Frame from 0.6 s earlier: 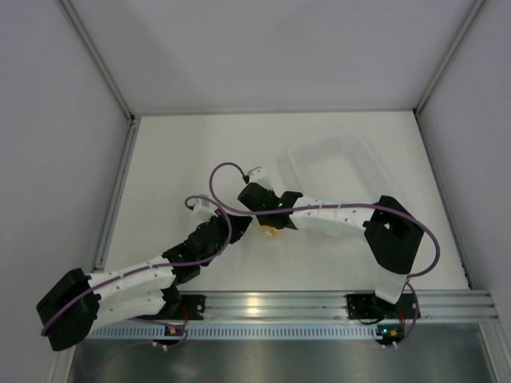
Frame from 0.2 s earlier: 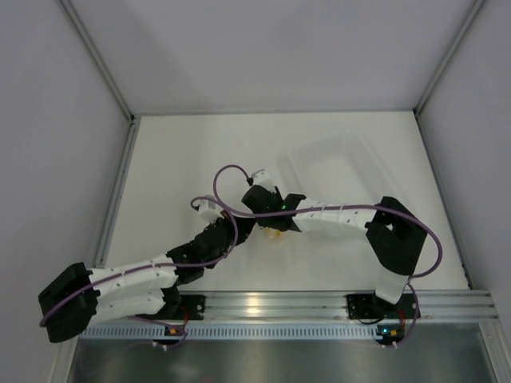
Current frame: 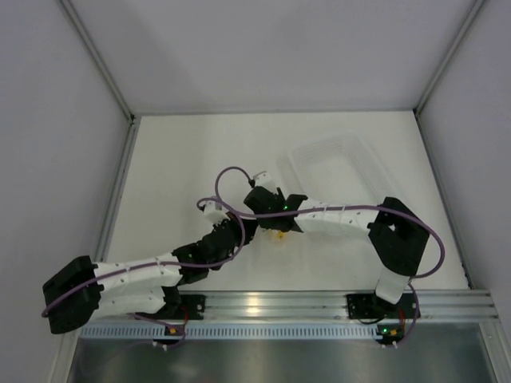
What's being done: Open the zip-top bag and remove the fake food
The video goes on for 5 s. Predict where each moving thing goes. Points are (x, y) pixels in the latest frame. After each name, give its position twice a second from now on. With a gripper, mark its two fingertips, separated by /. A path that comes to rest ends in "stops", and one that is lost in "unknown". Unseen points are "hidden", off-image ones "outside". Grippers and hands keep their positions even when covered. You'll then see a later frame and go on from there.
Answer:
yellow fake lemon: (277, 229) (285, 237) (289, 242) (287, 239) (279, 232) (274, 229) (272, 228) (276, 229) (280, 231) (286, 233) (291, 236)
clear zip-top bag: (272, 231) (278, 237) (282, 240) (280, 238) (274, 234) (271, 234) (270, 234) (272, 234) (275, 234) (282, 235) (287, 237)
robot's left gripper: (257, 221)/(257, 221) (263, 226)/(263, 226) (265, 229)/(265, 229) (265, 222)/(265, 222) (257, 223)/(257, 223) (254, 227)/(254, 227) (255, 230)/(255, 230) (257, 226)/(257, 226) (256, 219)/(256, 219) (265, 220)/(265, 220) (268, 225)/(268, 225)
robot's right gripper: (266, 221)/(279, 214) (272, 230)/(286, 222) (276, 235)/(287, 230) (275, 228)/(287, 222) (262, 215)/(274, 210) (257, 213)/(267, 208) (255, 209)/(258, 208) (263, 226)/(266, 224) (263, 227)/(271, 220) (273, 226)/(284, 218) (278, 231)/(294, 221)

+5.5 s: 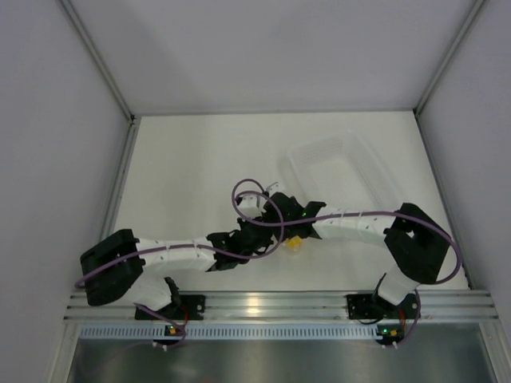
yellow fake lemon: (293, 239) (297, 237) (285, 216) (292, 198) (340, 196) (353, 196) (364, 198) stops
clear zip-top bag: (290, 239) (293, 241) (287, 233) (271, 227) (234, 205) (218, 193) (227, 179) (234, 178) (240, 179) stops
robot's left gripper: (270, 227)/(270, 227) (273, 226)/(273, 226) (276, 223)/(276, 223) (258, 219)/(258, 219) (212, 195)/(212, 195) (196, 171)/(196, 171) (202, 161)/(202, 161) (219, 161)/(241, 165) (188, 152)/(219, 146) (143, 188)/(174, 180) (126, 206)/(158, 197)
robot's right gripper: (280, 234)/(294, 225) (281, 233)/(296, 224) (276, 216)/(291, 208) (276, 186)/(293, 180) (339, 181)/(357, 183) (339, 179)/(365, 180) (346, 168)/(377, 170) (358, 177)/(391, 178) (363, 182)/(397, 183) (375, 190)/(410, 190) (381, 198)/(417, 198)

